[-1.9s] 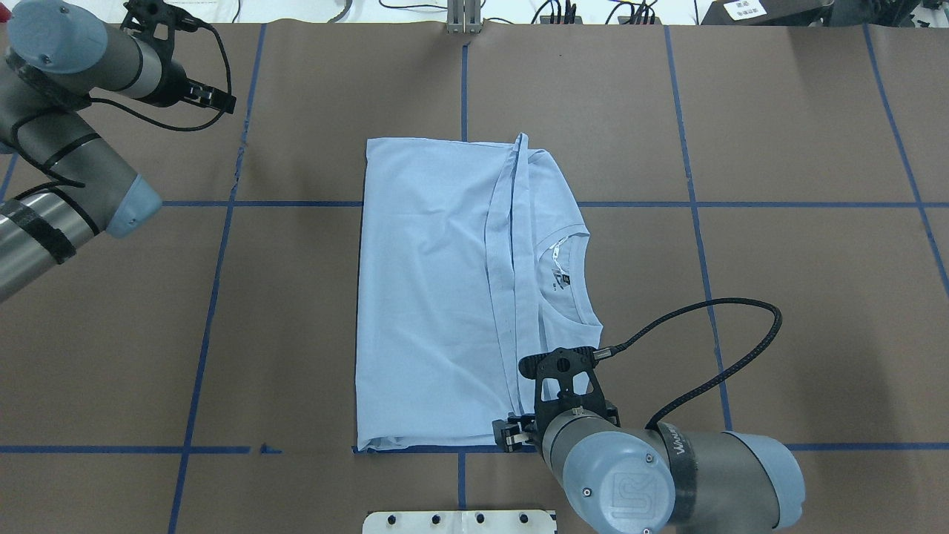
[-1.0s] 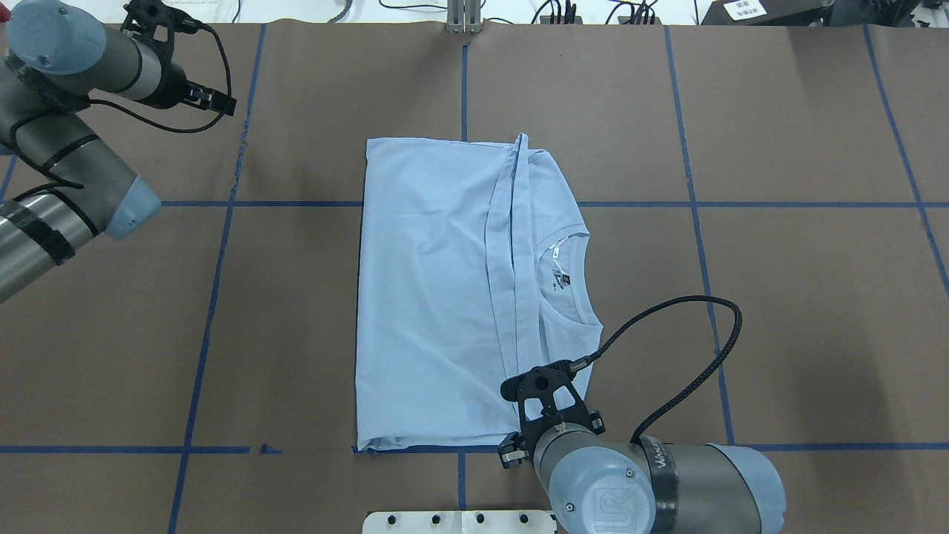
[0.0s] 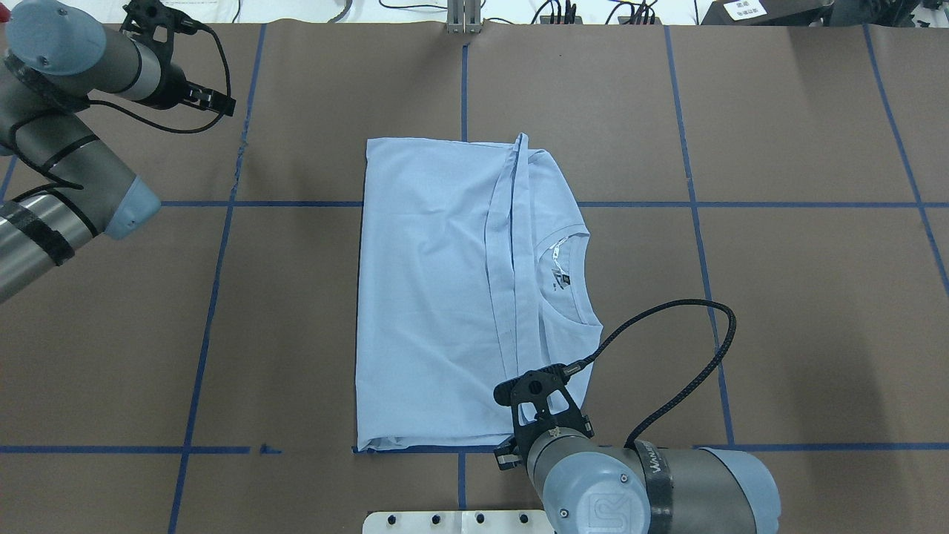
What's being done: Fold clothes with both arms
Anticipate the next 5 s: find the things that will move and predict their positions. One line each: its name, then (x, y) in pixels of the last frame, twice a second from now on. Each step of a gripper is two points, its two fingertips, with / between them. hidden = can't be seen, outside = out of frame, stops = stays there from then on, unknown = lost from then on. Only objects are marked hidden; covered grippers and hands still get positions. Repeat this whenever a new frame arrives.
light blue T-shirt: (469, 295) (472, 299) (475, 304) (479, 314) (479, 314) (479, 314) (479, 314) (479, 314) (479, 314) (492, 317) (492, 317)
robot's right gripper: (531, 425)/(531, 425) (553, 410)/(553, 410) (577, 448)/(577, 448) (570, 459)/(577, 459) (522, 407)/(576, 398) (526, 387)/(562, 377) (533, 400)/(551, 394) (542, 399)/(547, 397) (558, 395)/(559, 395) (597, 410)/(597, 410) (567, 397)/(601, 393)

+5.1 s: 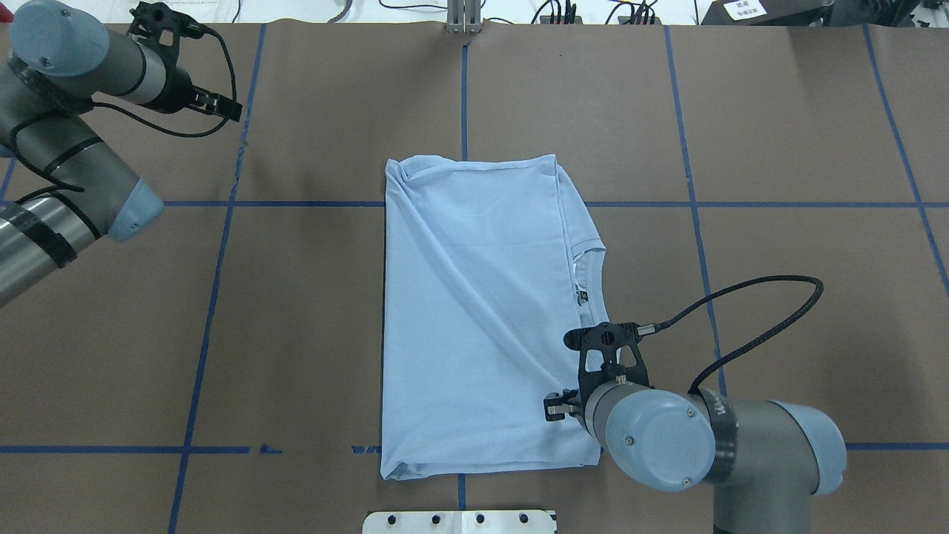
robot's left gripper: (192, 102)/(240, 117) (222, 161)/(269, 166) (277, 302)/(325, 298) (333, 415)/(380, 399) (369, 462)/(402, 448) (383, 474)/(415, 460) (399, 467)/(409, 462) (404, 465)/(405, 465) stops
robot's right gripper: (563, 391)/(600, 386) (546, 359)/(603, 363) (565, 350)/(618, 363) (568, 345)/(620, 359) (568, 345)/(620, 360) (568, 345)/(619, 360) (569, 344)/(621, 359) (573, 357)/(623, 381) (573, 388)/(622, 417) (568, 406)/(615, 432) (572, 408)/(612, 431)

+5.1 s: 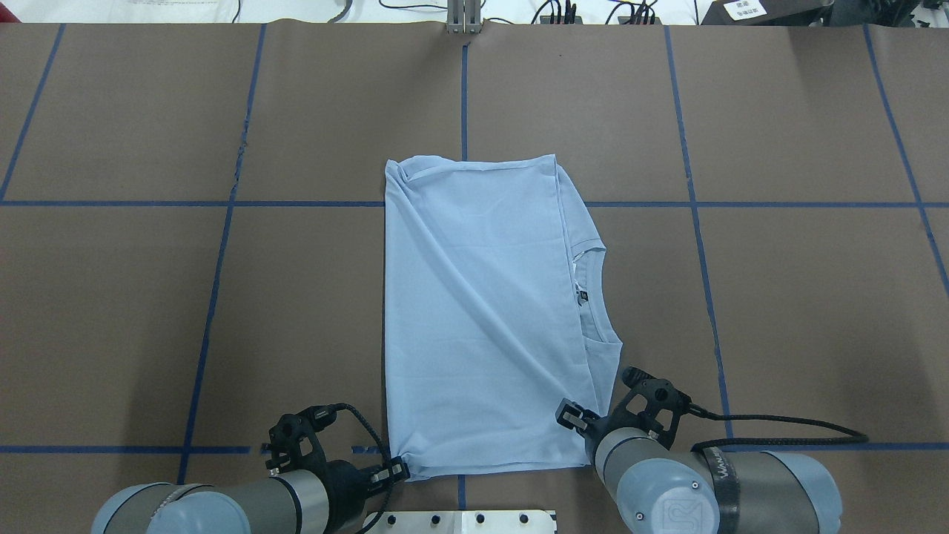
light blue T-shirt: (492, 317) (492, 317) (492, 317) (492, 317) (492, 317) (489, 325) (482, 349) (474, 342) (470, 303) (472, 292) (472, 288)
robot's left gripper: (405, 470)/(406, 470) (405, 471)/(407, 470) (405, 471)/(407, 470) (406, 471)/(407, 470) (406, 471)/(407, 470) (412, 470)/(413, 469) (398, 483)/(400, 483) (375, 429)/(376, 428) (381, 337)/(382, 336) (379, 286)/(380, 286) (375, 251)/(377, 251)
robot's right gripper: (571, 408)/(612, 430) (572, 409)/(609, 429) (571, 409)/(606, 428) (575, 411)/(598, 423) (581, 411)/(583, 412) (574, 408)/(576, 409) (584, 404)/(586, 405) (567, 380)/(570, 382) (557, 290)/(559, 292) (546, 240)/(548, 241) (533, 224)/(535, 225)

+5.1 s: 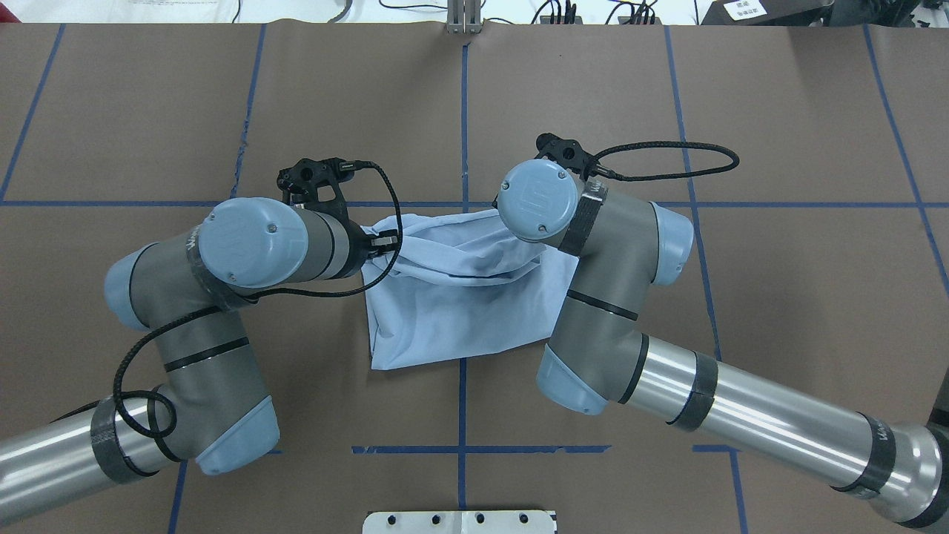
robot's left gripper: (376, 250)/(377, 250) (378, 244)/(380, 244) (363, 227)/(374, 226) (326, 215)/(380, 210) (326, 214)/(381, 209) (327, 213)/(382, 209) (327, 212)/(382, 207) (326, 210)/(381, 205) (326, 212)/(380, 207) (335, 238)/(388, 234) (358, 245)/(376, 242)
robot's right gripper: (532, 224)/(534, 225) (535, 223)/(537, 224) (529, 205)/(552, 216) (499, 217)/(552, 234) (482, 265)/(536, 265) (483, 275)/(536, 265) (488, 258)/(540, 249) (490, 207)/(540, 201) (510, 124)/(561, 122) (519, 90)/(572, 90) (519, 91)/(572, 91)

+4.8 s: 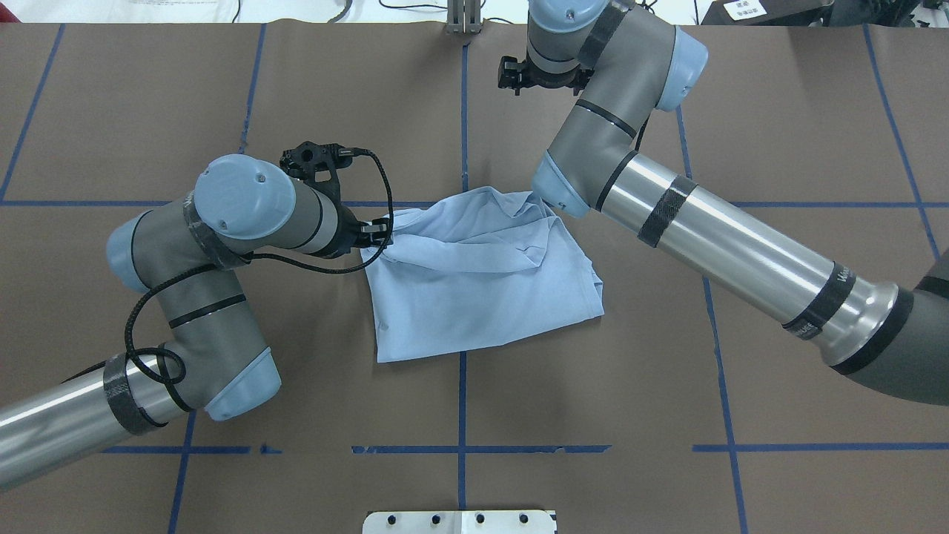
light blue T-shirt: (473, 276) (473, 276) (466, 271) (459, 266) (457, 264) stops
robot's left gripper: (348, 246)/(386, 242) (362, 238)/(362, 238) (343, 207)/(343, 207) (334, 187)/(342, 186) (312, 184)/(360, 177) stops
robot's right gripper: (519, 90)/(572, 90) (519, 93)/(572, 93) (520, 96)/(573, 95) (500, 114)/(553, 115) (474, 183)/(528, 187) (477, 237)/(522, 237) (481, 255)/(510, 254) (487, 259)/(506, 258) (499, 248)/(499, 248) (518, 192)/(519, 192) (521, 163)/(522, 163)

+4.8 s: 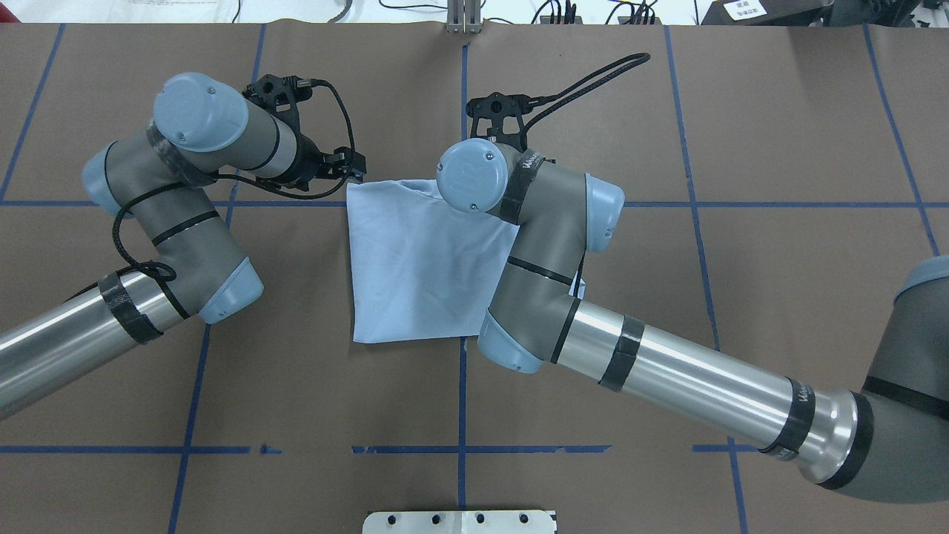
robot's left gripper: (310, 184)/(360, 177) (310, 184)/(360, 177) (300, 180)/(351, 174) (172, 121)/(228, 132) outside/(1, 91) outside outside outside stops
robot's right gripper: (522, 170)/(522, 170) (509, 148)/(530, 146) (517, 103)/(570, 98) (644, 55)/(704, 44) (859, 90)/(923, 74) outside outside outside outside outside outside

